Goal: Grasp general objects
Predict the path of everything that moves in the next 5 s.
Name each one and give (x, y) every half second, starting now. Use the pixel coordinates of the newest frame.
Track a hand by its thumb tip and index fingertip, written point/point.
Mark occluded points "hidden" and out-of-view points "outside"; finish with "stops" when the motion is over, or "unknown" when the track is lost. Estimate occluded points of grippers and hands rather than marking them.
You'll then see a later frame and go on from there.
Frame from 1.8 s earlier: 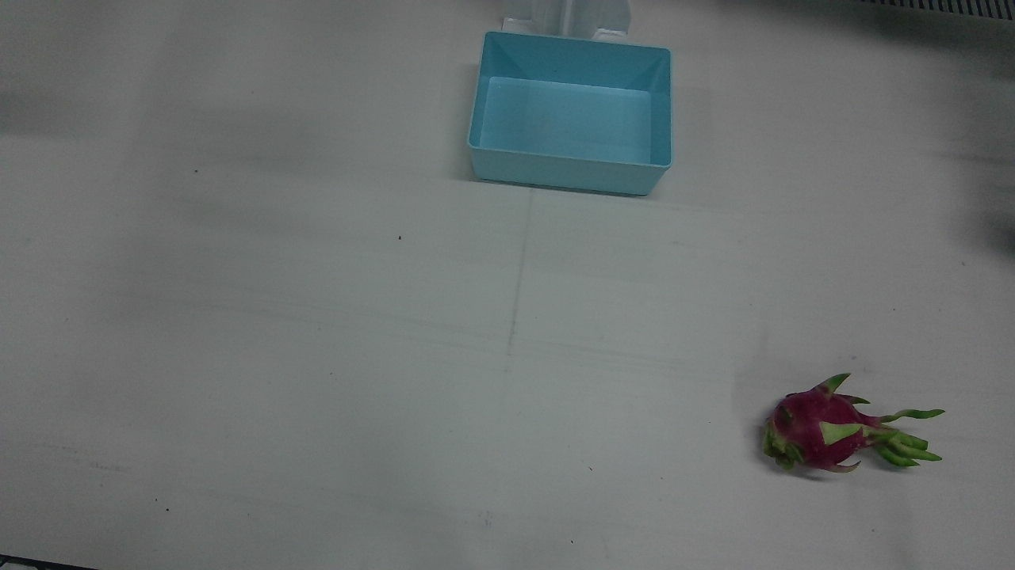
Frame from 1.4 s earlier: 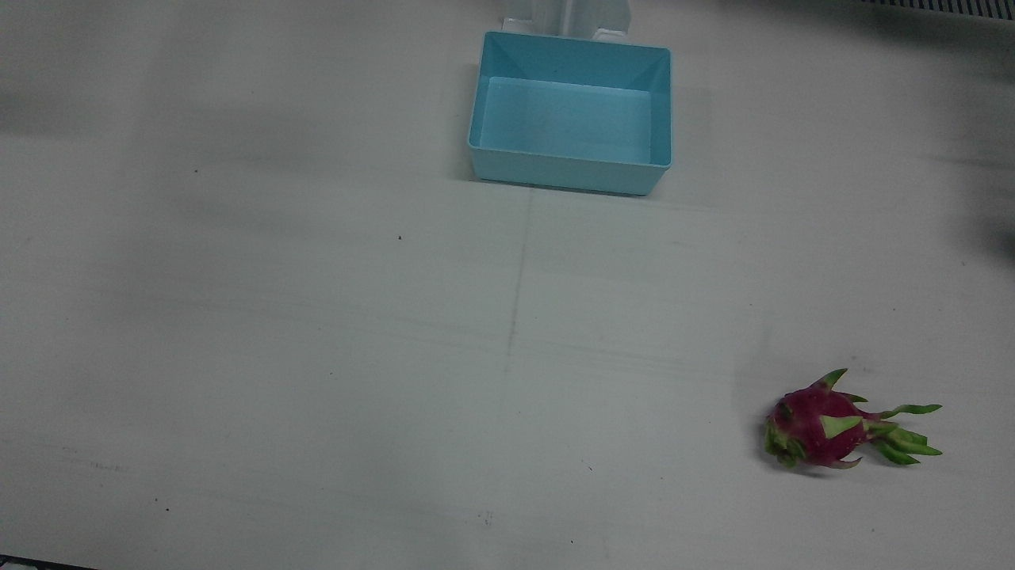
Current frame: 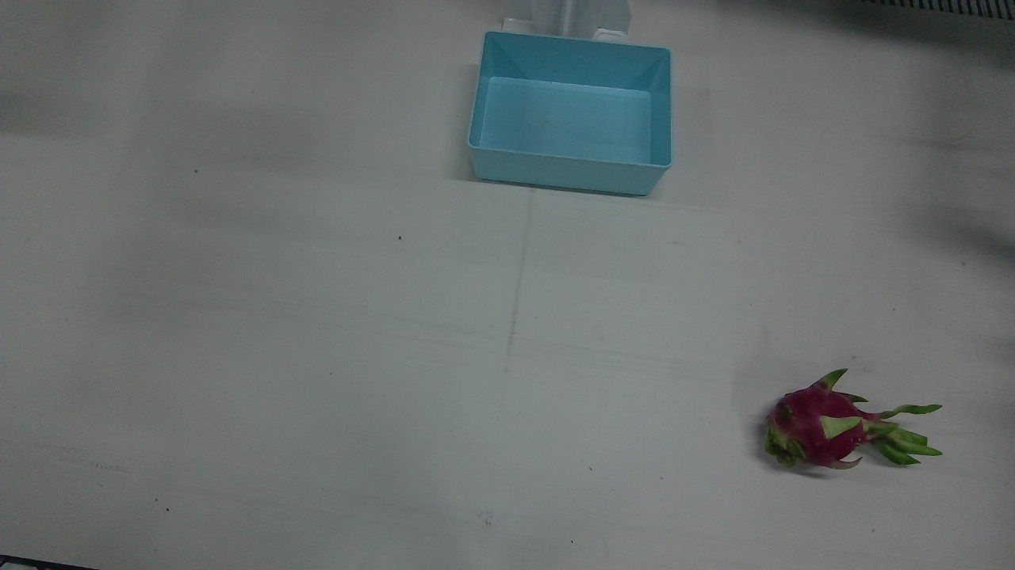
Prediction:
white five-fingered robot hand: outside outside (963, 317)/(969, 461) (933, 313)/(940, 462) (890, 309)/(898, 465) (848, 304)/(856, 467) (830, 312)/(843, 473) (813, 321)/(833, 479) (797, 330)/(822, 486) stops

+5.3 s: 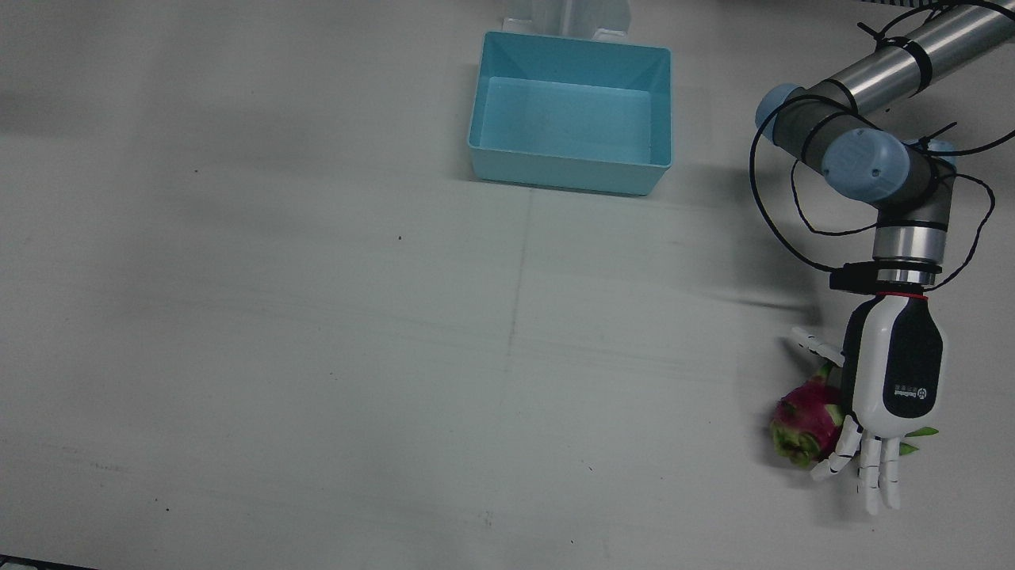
pink dragon fruit: (833, 420) (833, 409) (835, 400) (843, 397) (851, 395) (836, 352) (768, 285) (647, 198) (575, 138) (531, 92) (513, 75)
white five-fingered robot hand: (795, 331)/(815, 475) (795, 331)/(817, 454) (797, 331)/(821, 437) (801, 329)/(837, 438) (805, 328)/(853, 438) (783, 282)/(847, 404) (728, 210)/(769, 337) (643, 115)/(617, 241) (594, 60)/(531, 167) (564, 28)/(484, 107) (554, 20)/(463, 79)

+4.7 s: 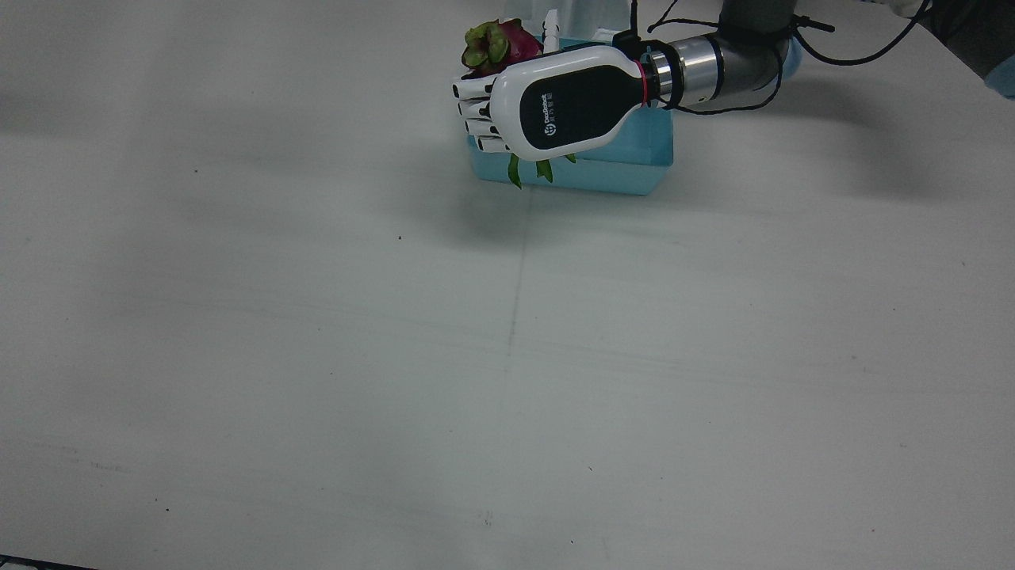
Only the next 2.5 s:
pink dragon fruit: (512, 73) (513, 77) (514, 81) (526, 84) (538, 89) (549, 92)
white five-fingered robot hand: (552, 14)/(463, 81) (555, 24)/(463, 78) (558, 34)/(463, 76) (558, 25)/(466, 79) (557, 14)/(469, 82) (557, 5)/(471, 84)

